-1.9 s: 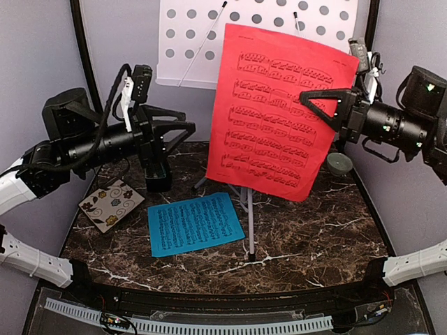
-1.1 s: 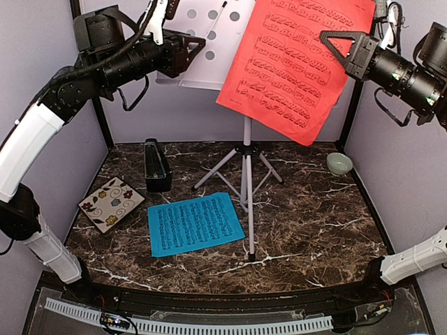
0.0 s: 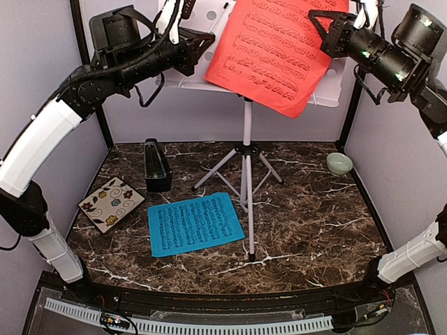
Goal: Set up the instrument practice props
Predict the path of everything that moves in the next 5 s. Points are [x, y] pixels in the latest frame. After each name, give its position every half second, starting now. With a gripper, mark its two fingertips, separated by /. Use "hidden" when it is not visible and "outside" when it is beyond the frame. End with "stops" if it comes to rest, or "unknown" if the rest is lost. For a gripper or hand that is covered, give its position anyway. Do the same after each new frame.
red sheet music: [278, 33] [274, 22] [274, 24] [270, 24] [245, 28] [229, 26] [217, 26] [209, 25] [205, 25] [203, 25] [201, 26]
robot's left gripper: [211, 38]/[213, 38] [213, 36]/[214, 37] [211, 36]/[212, 36] [214, 36]/[215, 36] [217, 37]/[218, 38] [219, 37]/[220, 38] [219, 38]/[220, 38] [219, 38]/[220, 38] [220, 37]/[221, 38] [217, 31]/[228, 40] [192, 42]/[212, 58]
robot's right gripper: [310, 13]/[310, 13] outside outside outside outside outside outside outside outside outside outside

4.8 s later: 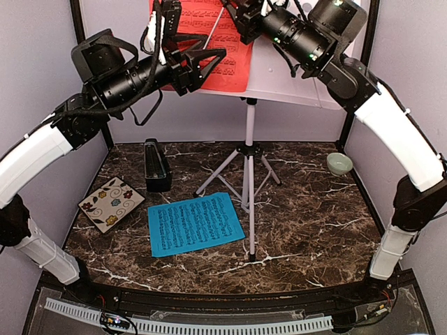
blue sheet music: [194, 224] [194, 224] [194, 224] [194, 224] [194, 224] [194, 224] [194, 224] [195, 223] [197, 222] [193, 221] [204, 236]
robot's left gripper: [206, 38]/[224, 52] [162, 48]/[185, 59] [147, 62]/[170, 68] [125, 118]/[146, 119] [135, 202]/[148, 194] [136, 240]/[142, 232] [142, 255]/[148, 249] [153, 254]/[157, 249] [155, 251]/[157, 248] [151, 240]/[152, 239] [161, 262]/[161, 262]
robot's right gripper: outside outside outside [260, 21]/[290, 6] [262, 143]/[284, 123] [245, 204]/[261, 188] [239, 203]/[254, 187] [236, 206]/[252, 190] [236, 206]/[252, 190] [236, 206]/[251, 190] [231, 214]/[244, 198]

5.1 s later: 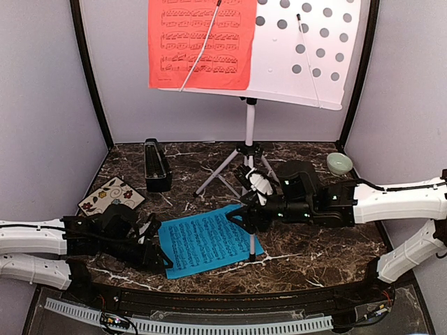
robot's left gripper: [163, 266]/[172, 265] [148, 230]/[164, 224] [157, 211]/[173, 207] [162, 215]/[177, 211] [156, 225]/[170, 219] [153, 235]/[166, 227] [148, 241]/[159, 231] [142, 246]/[152, 236] [153, 274]/[161, 267] [164, 280]/[171, 273] [172, 271]/[178, 264]
robot's right gripper: [227, 216]/[241, 200] [222, 224]/[234, 208] [215, 233]/[225, 221] [213, 238]/[221, 228] [216, 244]/[224, 234] [214, 247]/[220, 237] [202, 243]/[209, 233] [193, 217]/[202, 209] [200, 224]/[207, 216] [207, 238]/[208, 235] [207, 240]/[208, 239]

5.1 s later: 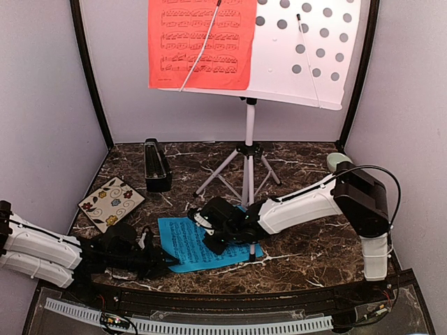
blue sheet music: [207, 239] [208, 239] [205, 230] [187, 223] [168, 217] [167, 223] [174, 234] [181, 245] [186, 232] [202, 197] [224, 174]
robot's left gripper: [171, 268]/[177, 261] [164, 266]/[166, 263] [165, 240]/[165, 240] [155, 206]/[155, 206] [147, 212]/[147, 212] [148, 218]/[148, 218] [151, 233]/[150, 234] [152, 233]/[151, 233] [146, 222]/[145, 223] [135, 177]/[142, 210] [179, 165]/[193, 198]
robot's right gripper: [207, 240]/[208, 239] [207, 240]/[208, 239] [197, 236]/[205, 227] [200, 191]/[214, 170] [204, 200]/[209, 172] [213, 198]/[211, 170] [215, 207]/[209, 181] [204, 219]/[198, 201] [205, 210]/[203, 205] [223, 177]/[223, 177] [246, 152]/[246, 152]

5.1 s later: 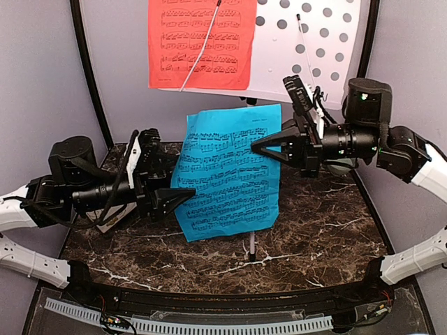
blue sheet music: [228, 173] [233, 151] [252, 120] [236, 30] [236, 23] [239, 24] [245, 28] [266, 33] [281, 33] [290, 30] [294, 28]
robot's left gripper: [180, 159]/[194, 191] [190, 159]/[197, 181] [225, 106]/[226, 106] outside outside outside outside outside [263, 0]/[263, 1] [276, 5]/[276, 5] [272, 1]/[272, 1]
robot's right gripper: [252, 147]/[252, 147] [270, 128]/[270, 128] [290, 88]/[291, 86] [316, 29]/[331, 29] [304, 33]/[321, 33] [303, 40]/[303, 40] [304, 41]/[304, 41] [295, 42]/[295, 42] [292, 43]/[292, 43] stops

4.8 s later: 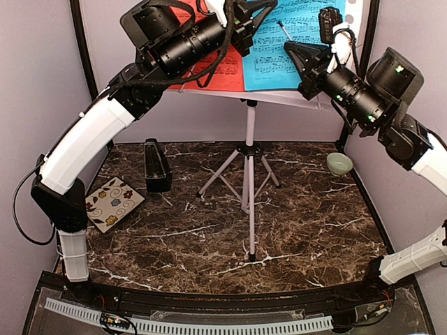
blue sheet music: [293, 27] [295, 28] [295, 28] [295, 28] [295, 27] [292, 22] [291, 24] [295, 36] [299, 33] [299, 36] [300, 40]
robot's left gripper: [274, 1]/[274, 1] [271, 1]/[272, 2] outside/[275, 7] [256, 6]/[267, 14] [256, 12]/[259, 14] [243, 1]/[243, 1] outside [250, 2]/[251, 2] outside/[248, 0] [253, 5]/[253, 5] [255, 9]/[257, 10]
robot's right gripper: [286, 44]/[286, 44] [291, 43]/[302, 38] [290, 50]/[303, 46] [292, 54]/[304, 50] [288, 55]/[293, 53] [292, 53]/[292, 52] [292, 53]/[292, 53] [287, 54]/[287, 54] [287, 54]/[287, 54] [286, 54]/[286, 54] [280, 57]/[288, 52]

